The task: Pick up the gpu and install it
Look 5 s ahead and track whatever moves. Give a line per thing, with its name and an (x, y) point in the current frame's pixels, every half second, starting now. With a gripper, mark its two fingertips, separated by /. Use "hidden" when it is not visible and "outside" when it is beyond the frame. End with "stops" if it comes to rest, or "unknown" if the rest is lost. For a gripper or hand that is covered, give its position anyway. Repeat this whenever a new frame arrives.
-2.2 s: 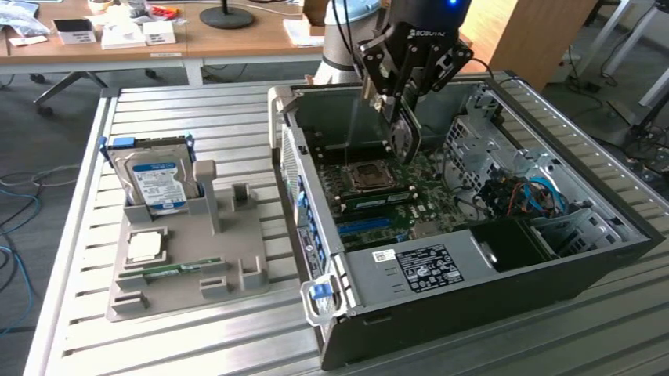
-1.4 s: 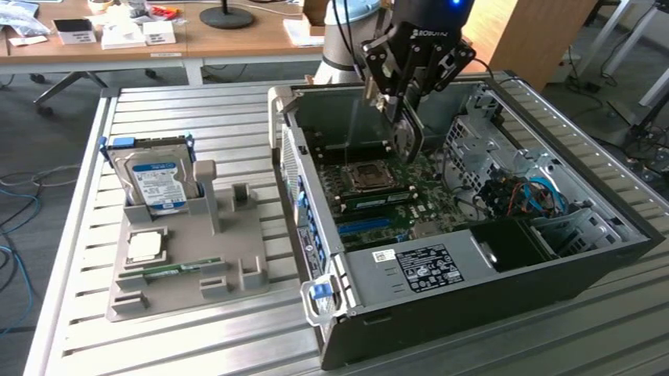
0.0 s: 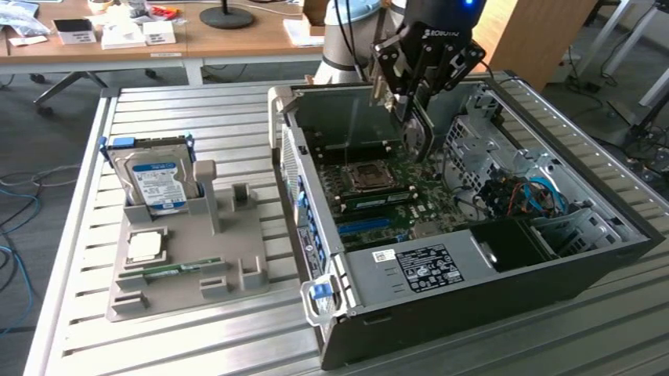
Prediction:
graphics card with fan: (406, 116) (410, 115) (414, 114) (418, 113) (425, 112) (432, 111) (439, 110) (444, 110) stops
gripper: (416, 113)/(404, 114) (420, 113)/(408, 114) (423, 112)/(411, 113) (428, 112)/(416, 113) (434, 111)/(422, 112) (448, 110)/(436, 111) (454, 109)/(442, 110) (455, 109)/(444, 110) stops

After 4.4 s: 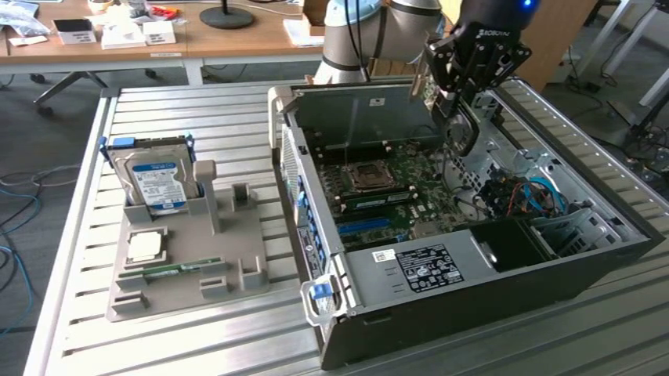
graphics card with fan: (450, 109) (450, 109) (450, 109) (450, 109) (453, 108) (459, 107) (461, 107) (462, 107) (465, 107) stops
gripper: (460, 108)/(449, 109) (460, 108)/(449, 109) (460, 108)/(449, 109) (460, 108)/(449, 109) (465, 108)/(453, 109) (472, 107)/(461, 108) (474, 107)/(463, 108) (475, 107)/(464, 108) (478, 107)/(467, 108) stops

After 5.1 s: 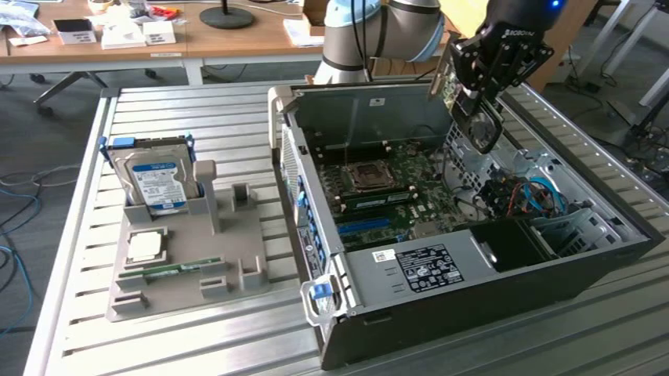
graphics card with fan: (469, 107) (470, 106) (472, 106) (476, 106) (478, 104) (480, 104) (480, 104) (481, 104) stops
gripper: (482, 106)/(471, 107) (483, 106)/(472, 107) (487, 106)/(476, 107) (490, 105)/(479, 106) (492, 105)/(481, 106) (494, 105)/(483, 106) (494, 105)/(483, 106) (495, 105)/(484, 106) stops

